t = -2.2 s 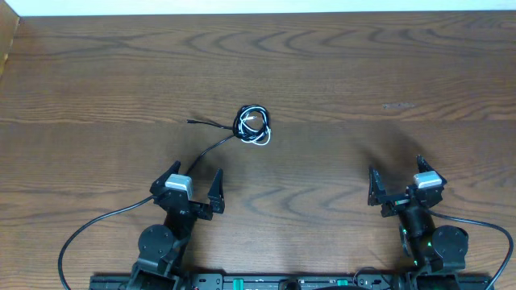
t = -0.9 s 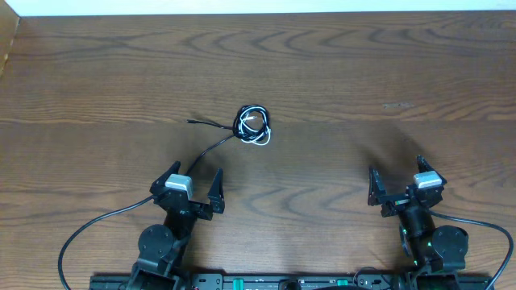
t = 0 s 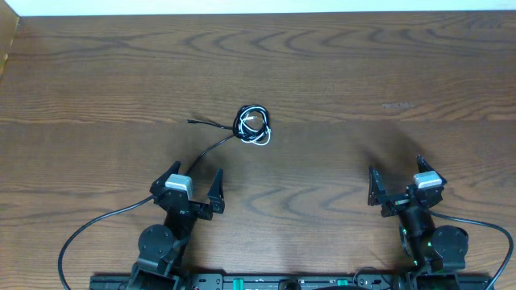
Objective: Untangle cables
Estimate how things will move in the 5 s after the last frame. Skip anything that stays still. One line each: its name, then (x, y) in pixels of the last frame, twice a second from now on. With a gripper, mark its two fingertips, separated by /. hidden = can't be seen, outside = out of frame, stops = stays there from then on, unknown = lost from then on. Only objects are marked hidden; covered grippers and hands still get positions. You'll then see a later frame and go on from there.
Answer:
robot's left gripper: (180, 163)/(220, 172) (180, 163)/(220, 172) (180, 163)/(220, 172) (180, 163)/(220, 172) (178, 161)/(219, 169) (160, 163)/(206, 173) (149, 142)/(202, 154) (180, 123)/(228, 135) (220, 79)/(223, 80) (206, 48)/(208, 48) (192, 113)/(213, 107)

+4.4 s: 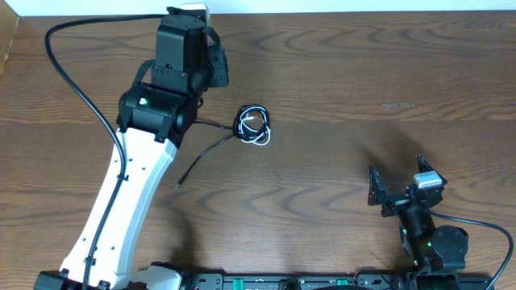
robot's left gripper: (208, 48)/(210, 48) (194, 100)/(208, 97) (210, 124)/(214, 123) (219, 137)/(220, 136) (216, 134)/(218, 133) (211, 138)/(221, 135) (208, 144)/(226, 139) (208, 143)/(226, 139) (209, 143)/(226, 139) (211, 143)/(224, 140) (217, 141)/(218, 141)
robot's right gripper: (372, 166)/(416, 158) (372, 166)/(416, 158) (372, 166)/(416, 158) (372, 166)/(416, 158) (371, 167)/(415, 157) (366, 168)/(411, 149) (371, 170)/(419, 148) (371, 171)/(420, 145) (361, 125)/(403, 102) (340, 106)/(371, 99) (325, 106)/(335, 105)

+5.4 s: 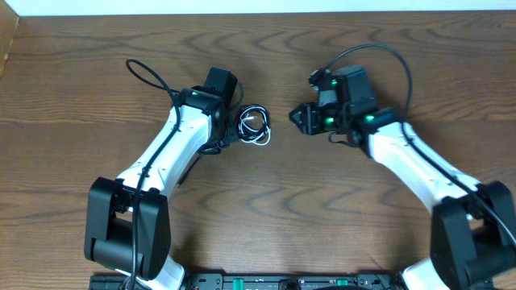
black cable: (240, 129) (240, 129) (240, 130) (239, 130) (237, 136) (225, 151) (219, 160) (219, 159) (218, 157) stops
white cable: (254, 126) (254, 126) (253, 125) (252, 125) (248, 130) (237, 147) (231, 155) (231, 152) (230, 150) stops
robot's left gripper: (216, 142)/(219, 141) (215, 142)/(220, 140) (213, 142)/(221, 140) (213, 142)/(221, 140) (211, 142)/(220, 140) (205, 142)/(219, 139) (200, 142)/(219, 138) (212, 145)/(227, 143) (211, 147)/(216, 146) (213, 143)/(216, 142) (213, 143)/(216, 142)
robot's right gripper: (289, 115)/(301, 113) (261, 130)/(277, 127) (264, 129)/(276, 126) (261, 128)/(264, 127) (258, 131)/(258, 131) (246, 145)/(246, 145) (241, 148)/(245, 147) (258, 149)/(266, 148) (253, 155)/(260, 153) (251, 154)/(258, 152) (250, 156)/(256, 154)

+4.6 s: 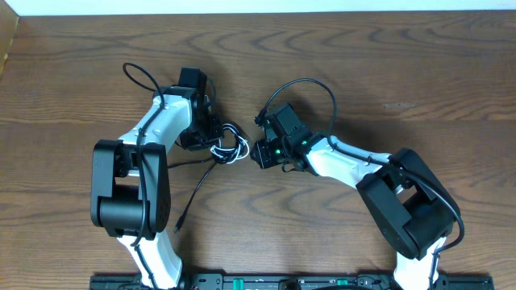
robot's right gripper: (252, 155)/(257, 153) (249, 156)/(255, 154) (246, 153)/(252, 151) (251, 150)/(255, 148) (247, 152)/(254, 148) (245, 148)/(256, 142) (240, 150)/(255, 141) (240, 143)/(255, 135) (257, 133)/(265, 130) (267, 128)/(282, 122) (254, 133)/(287, 120)

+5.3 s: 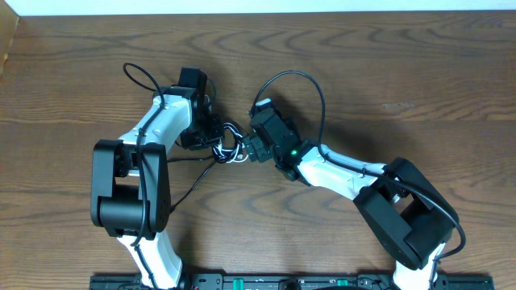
black cable: (216, 152) (217, 152) (217, 152) (218, 152) (220, 151) (220, 151) (220, 151) (220, 151) (219, 151) (222, 152) (227, 153)
white cable: (231, 146) (233, 146) (232, 146) (234, 144) (235, 143) (235, 143) (236, 143) (236, 144) (236, 144) (238, 144) (242, 143)
robot's right gripper: (249, 139)/(275, 127) (249, 141)/(274, 127) (243, 148)/(270, 132) (245, 143)/(270, 129) (249, 142)/(277, 128) (249, 142)/(280, 126) (248, 135)/(281, 118) (252, 139)/(285, 122) (250, 140)/(282, 124) (259, 135)/(291, 121) (264, 136)/(295, 120)

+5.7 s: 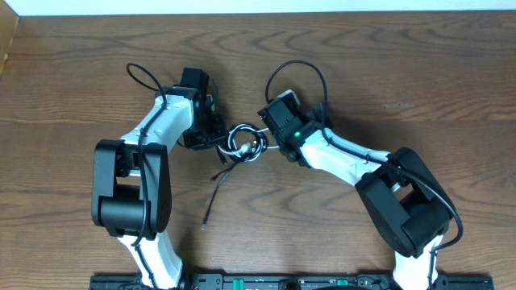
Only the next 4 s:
black cable: (235, 154) (245, 150) (236, 154) (226, 157) (227, 151) stops
white cable: (248, 143) (256, 140) (248, 145) (239, 149) (241, 142) (242, 137) stops
robot's left gripper: (217, 142)/(220, 141) (214, 143)/(221, 141) (223, 142)/(235, 139) (216, 142)/(228, 139) (213, 141)/(225, 138) stops
robot's right gripper: (291, 129)/(321, 112) (283, 130)/(313, 111) (268, 139)/(296, 119) (264, 145)/(291, 123) (285, 137)/(312, 115) (302, 127)/(330, 107) (274, 122)/(304, 102) (272, 131)/(300, 117) (268, 122)/(294, 111)

